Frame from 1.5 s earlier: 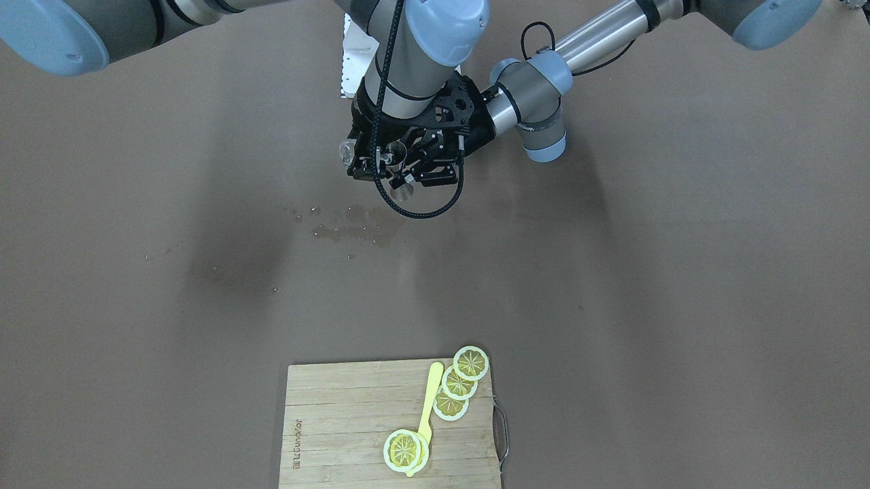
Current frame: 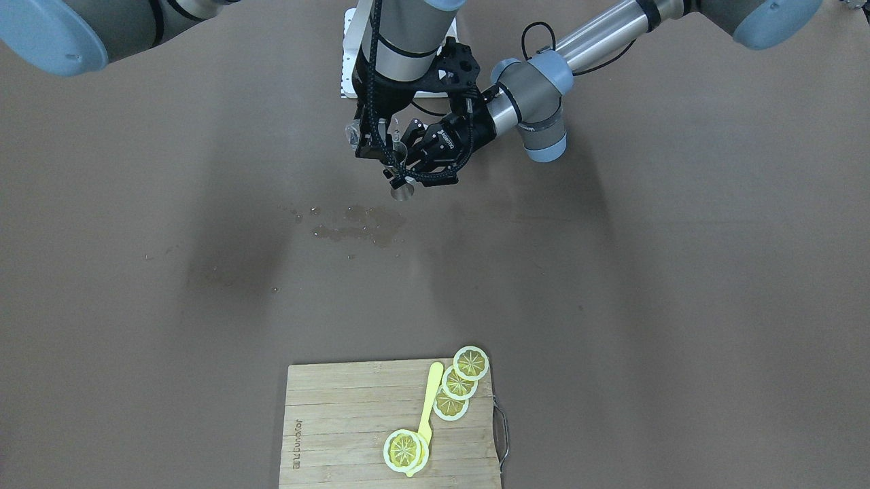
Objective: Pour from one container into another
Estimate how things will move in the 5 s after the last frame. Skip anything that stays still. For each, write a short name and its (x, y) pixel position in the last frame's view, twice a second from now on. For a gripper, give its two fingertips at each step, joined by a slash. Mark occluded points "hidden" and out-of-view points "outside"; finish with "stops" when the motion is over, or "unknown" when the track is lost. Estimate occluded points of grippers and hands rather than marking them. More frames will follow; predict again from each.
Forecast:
clear glass measuring cup: (362, 133) (329, 124) (297, 116) (256, 123) (214, 158) (182, 210) (154, 253) (139, 260) (125, 266) (128, 267) (151, 259)
steel jigger: (397, 168) (408, 180) (419, 191) (442, 211) (484, 237) (538, 260) (586, 279) (609, 284) (633, 289) (644, 293) (641, 296)
robot's left gripper: (389, 187)/(384, 179) (390, 189)/(385, 180) (409, 209)/(403, 201) (431, 231)/(423, 223) (476, 263)/(467, 255) (530, 285)/(519, 277) (594, 308)/(582, 301) (623, 313)/(609, 306) (637, 315)/(622, 309) (642, 318)/(628, 313) (639, 319)/(625, 316)
robot's right gripper: (359, 127)/(361, 155) (339, 102)/(342, 130) (296, 99)/(297, 128) (250, 129)/(249, 158) (222, 154)/(220, 185) (199, 215)/(197, 250) (166, 246)/(165, 279) (138, 256)/(137, 286) (127, 259)/(124, 288) (150, 263)/(142, 290) (171, 254)/(162, 279)

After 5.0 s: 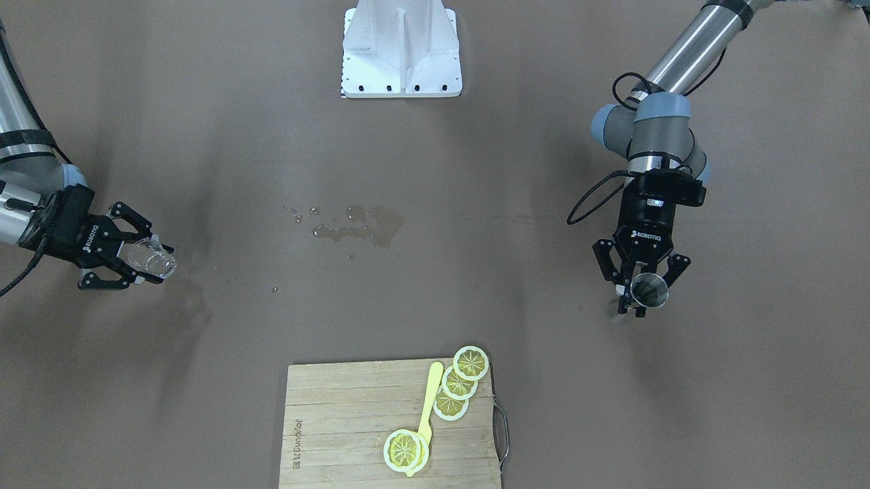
clear glass measuring cup: (151, 259) (161, 259) (171, 259) (180, 259) stops
steel jigger: (642, 296) (626, 296) (610, 296) (595, 296) (588, 293) (582, 290) (578, 283) (574, 276) (571, 270) (568, 265) (567, 264)
robot's left gripper: (639, 319)/(625, 316) (631, 322)/(618, 320) (606, 317)/(594, 315) (593, 312)/(581, 310) (584, 307)/(572, 304) (582, 304)/(570, 302) (579, 299)/(567, 297) (575, 292)/(563, 290) (571, 287)/(559, 285) (570, 282)/(558, 280) (567, 279)/(556, 277)
robot's right gripper: (171, 254)/(161, 280) (179, 250)/(170, 274) (195, 253)/(186, 276) (199, 255)/(191, 278) (200, 256)/(191, 279) (198, 248)/(184, 285) (194, 246)/(177, 289) (188, 249)/(169, 294) (187, 249)/(167, 294) (189, 246)/(170, 291) (193, 242)/(173, 287)

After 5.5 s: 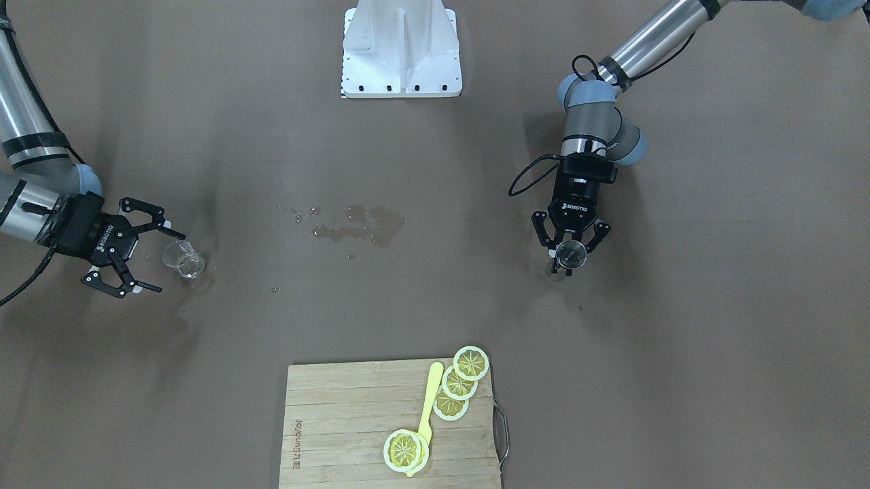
robot's left gripper: (567, 278)/(555, 276) (567, 277)/(555, 275) (563, 274)/(552, 272) (562, 273)/(551, 271) (562, 272)/(550, 270) (561, 271)/(549, 269) (564, 272)/(547, 268) (564, 271)/(546, 268) (566, 271)/(544, 266) (575, 268)/(535, 259) (588, 260)/(538, 249)
robot's right gripper: (183, 241)/(161, 288) (145, 259)/(115, 309) (107, 296)/(66, 346) (74, 331)/(21, 370) (13, 334)/outside outside outside outside outside outside outside

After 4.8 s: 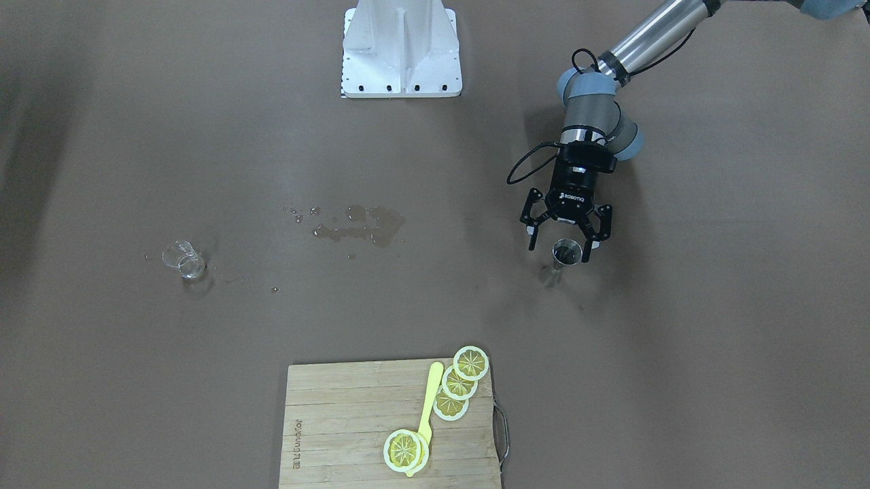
robot's left gripper: (583, 264)/(533, 253) (596, 251)/(546, 239) (609, 214)/(557, 197) (654, 188)/(597, 179) (686, 192)/(631, 181) (705, 193)/(656, 179) (776, 184)/(725, 169) (861, 171)/(806, 157) outside/(869, 152) outside outside

